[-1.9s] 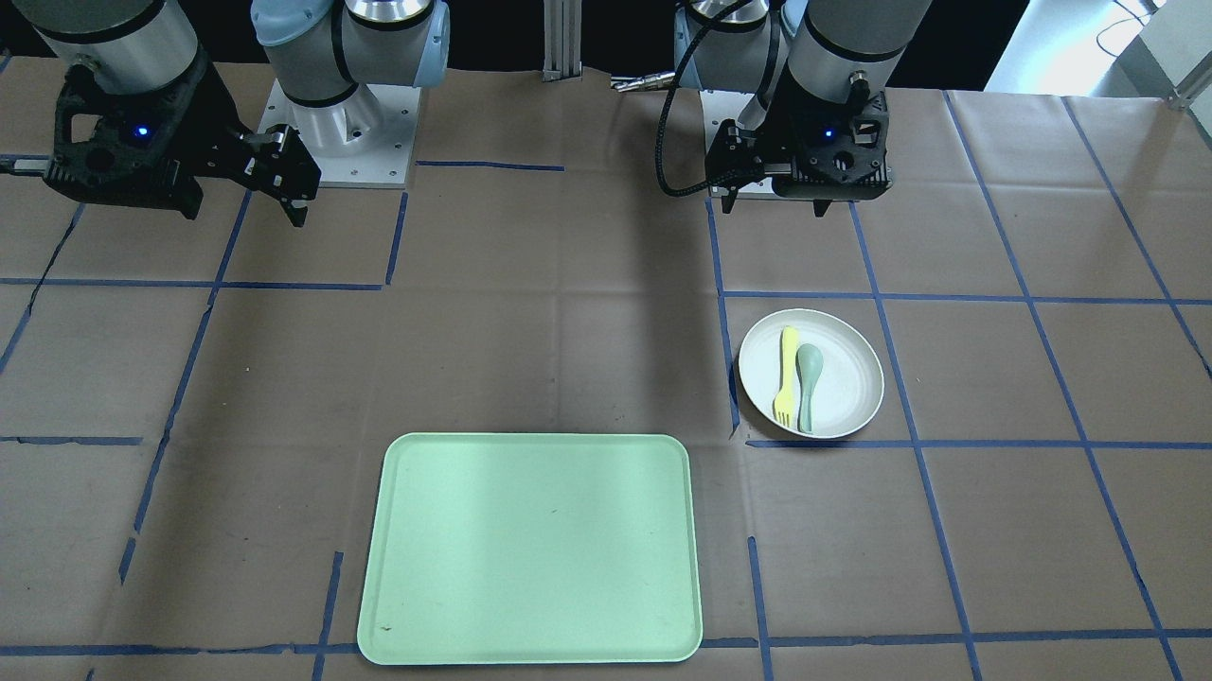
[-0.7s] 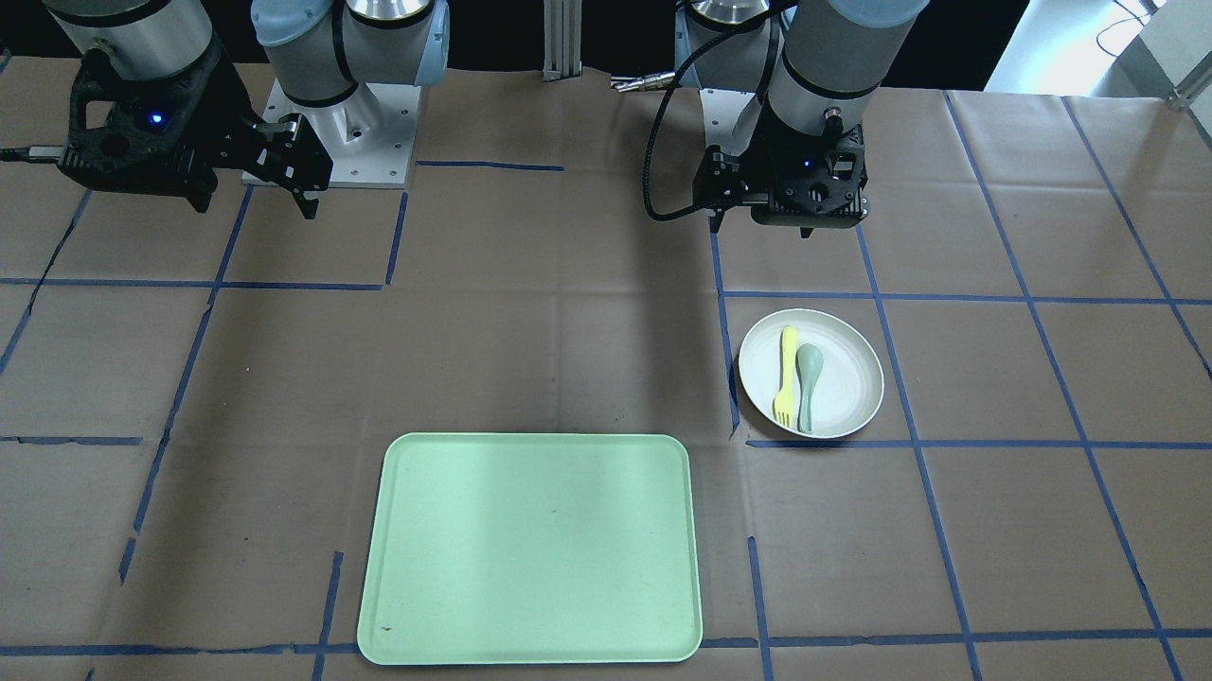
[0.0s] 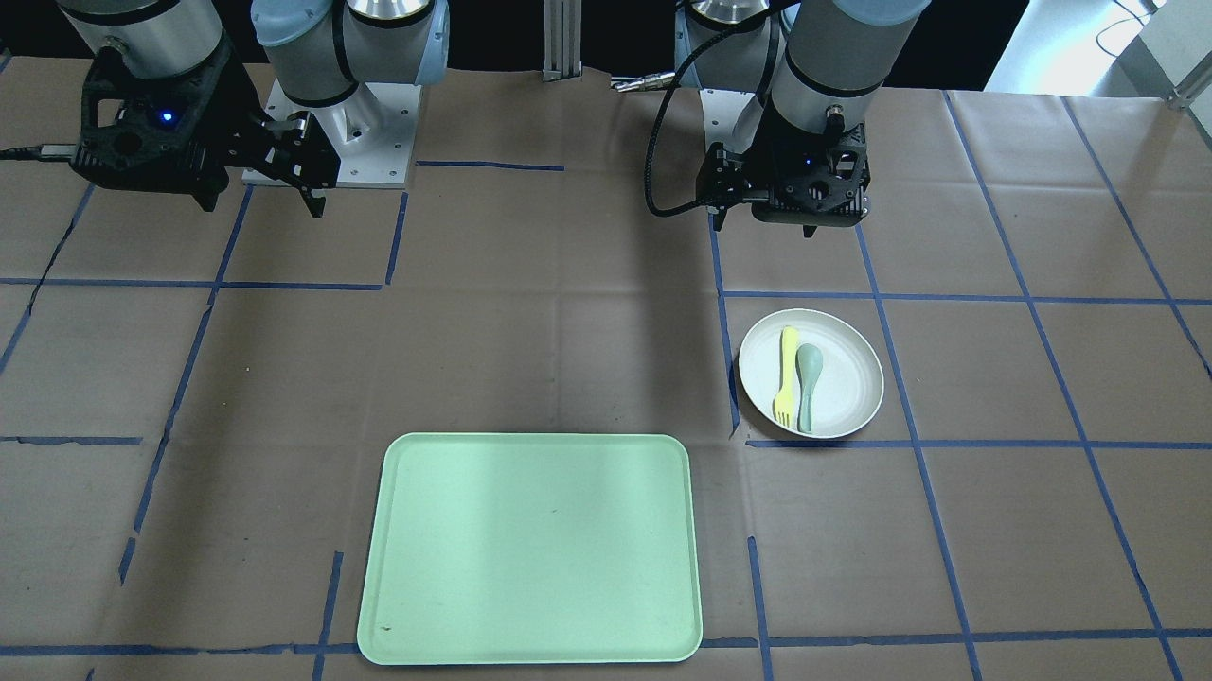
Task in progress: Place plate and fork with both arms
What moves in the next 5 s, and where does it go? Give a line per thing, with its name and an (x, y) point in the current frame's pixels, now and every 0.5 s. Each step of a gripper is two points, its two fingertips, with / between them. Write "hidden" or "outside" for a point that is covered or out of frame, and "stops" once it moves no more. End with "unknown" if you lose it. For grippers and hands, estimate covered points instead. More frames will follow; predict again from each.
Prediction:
robot's left gripper: (804, 232)/(722, 225) (809, 235)/(729, 228) (862, 255)/(785, 242) (905, 290)/(835, 276) (916, 328)/(853, 320) (906, 348)/(851, 343) (905, 378)/(853, 374) (895, 382)/(856, 378) (884, 382)/(860, 380) (878, 382)/(864, 381) (868, 384)/(865, 384)

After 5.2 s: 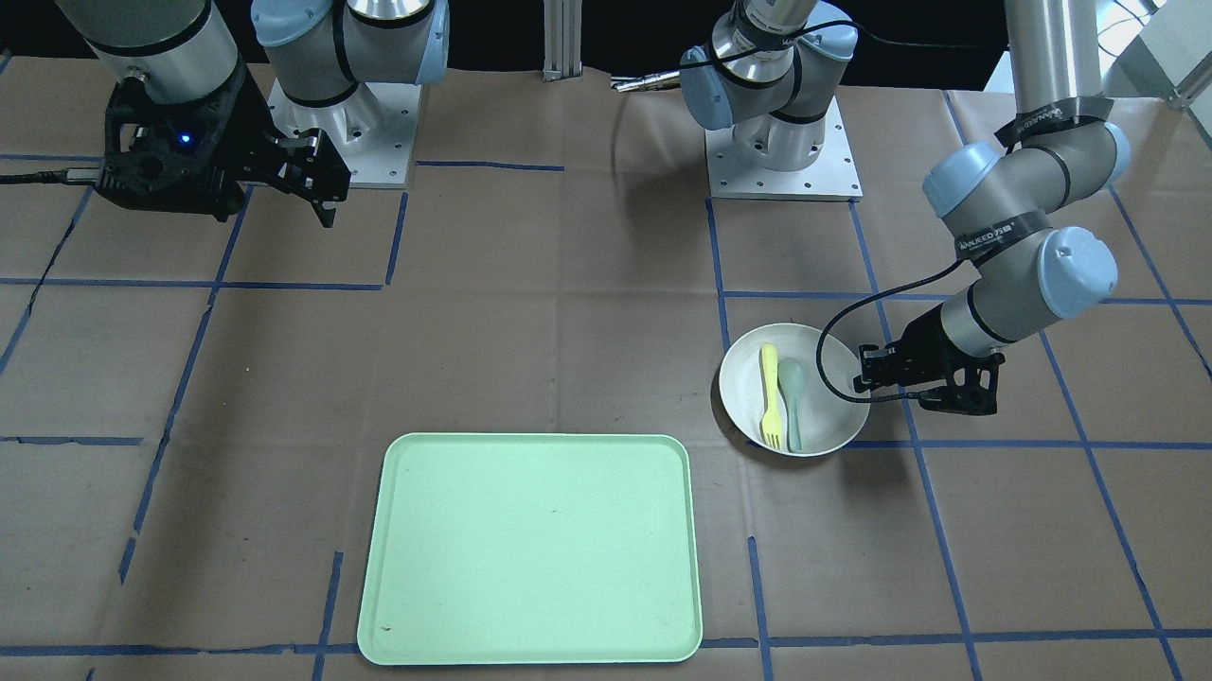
white round plate: (793, 390) (738, 408) (683, 429) (635, 463) (587, 498) (561, 520) (549, 535) stops
yellow plastic fork: (771, 397) (714, 416) (659, 436) (610, 469) (562, 502) (536, 524) (525, 539) stops
grey-green plastic spoon: (792, 401) (737, 422) (683, 444) (634, 479) (585, 514) (559, 537) (548, 552) stops
robot's left gripper: (860, 386)/(857, 386) (820, 394)/(818, 393) (763, 425)/(760, 425) (690, 470)/(687, 469) (650, 508)/(647, 508) (640, 538)/(637, 537) (628, 546)/(625, 545) (631, 546)/(615, 541) (685, 491)/(618, 474) (790, 346)/(710, 331) (820, 214)/(740, 203)

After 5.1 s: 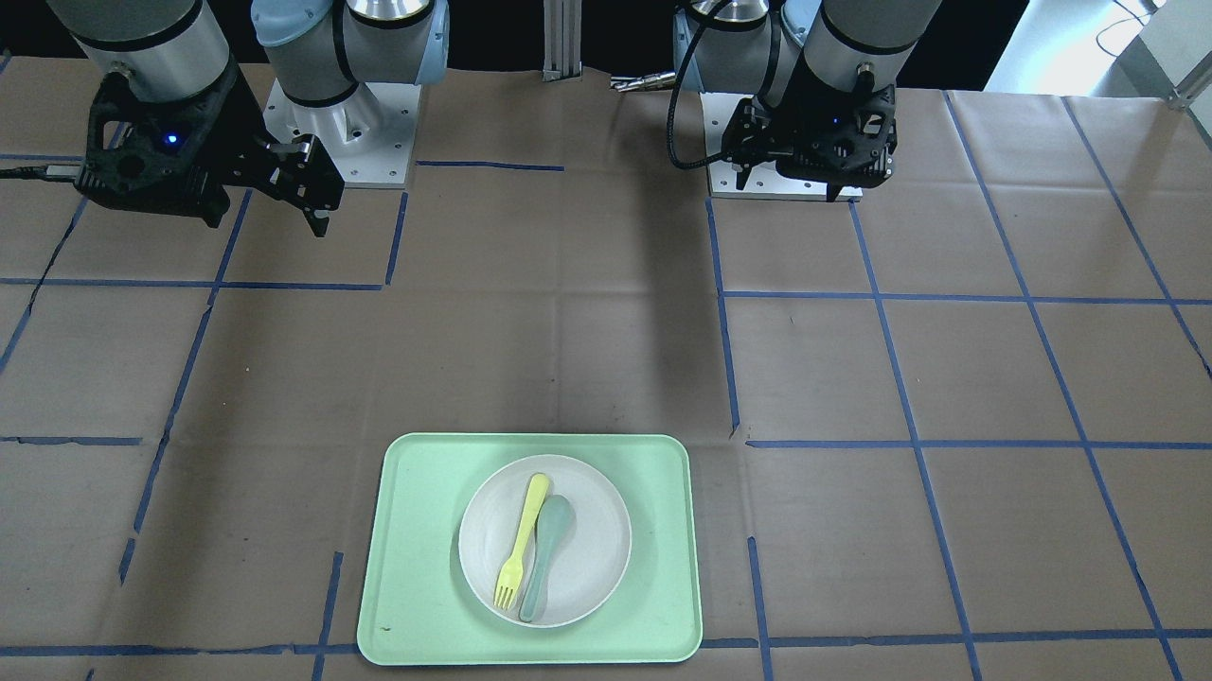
robot's left gripper: (823, 203)/(742, 191) (829, 158)/(744, 141) (828, 168)/(745, 147) (835, 178)/(749, 163) (836, 173)/(751, 164) (835, 174)/(750, 165) (830, 179)/(747, 170) (836, 198)/(750, 190) stops
robot's right gripper: (320, 231)/(223, 222) (349, 286)/(252, 272) (464, 375)/(369, 368) (508, 441)/(419, 437) (519, 502)/(440, 496) (522, 527)/(458, 521) (529, 540)/(481, 536) (536, 542)/(494, 539) stops

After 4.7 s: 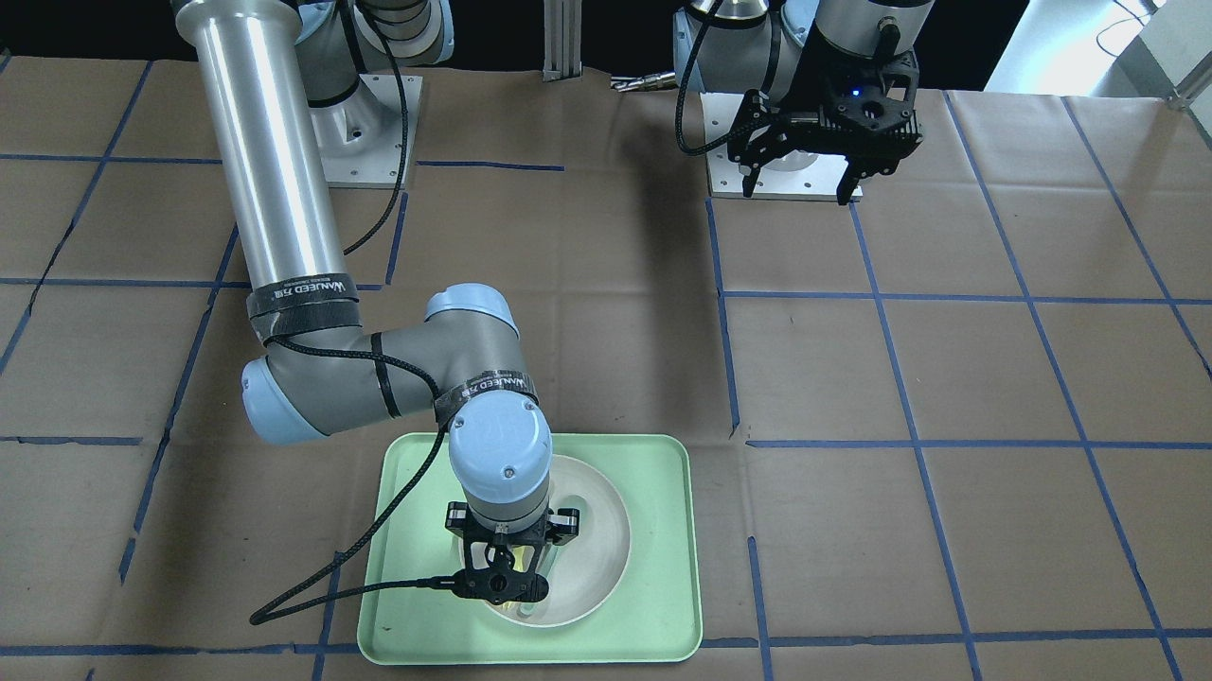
yellow plastic fork: (521, 543) (521, 544) (522, 544) (523, 545) (475, 526) (426, 507) (404, 505) (406, 520) (408, 534) stops
robot's right gripper: (537, 542)/(496, 539) (534, 542)/(498, 540) (526, 543)/(508, 541) (528, 546)/(516, 545) (512, 526)/(498, 524) (439, 502)/(425, 501) (408, 512)/(395, 512) (418, 535)/(406, 534) (427, 537)/(396, 536) (424, 498)/(344, 497) (358, 368)/(266, 368)

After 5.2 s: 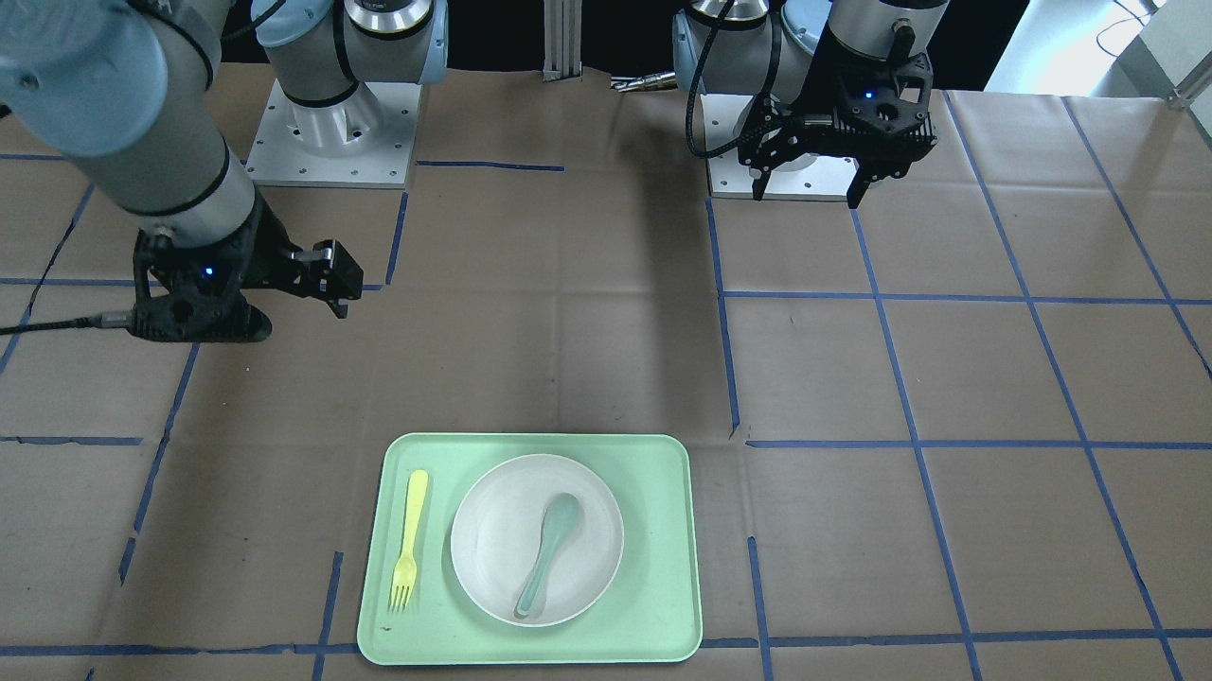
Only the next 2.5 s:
robot's right gripper: (342, 313)/(248, 312) (336, 230)/(242, 228) (328, 230)/(236, 225) (334, 234)/(243, 229) (324, 234)/(232, 228) (323, 236)/(231, 229)

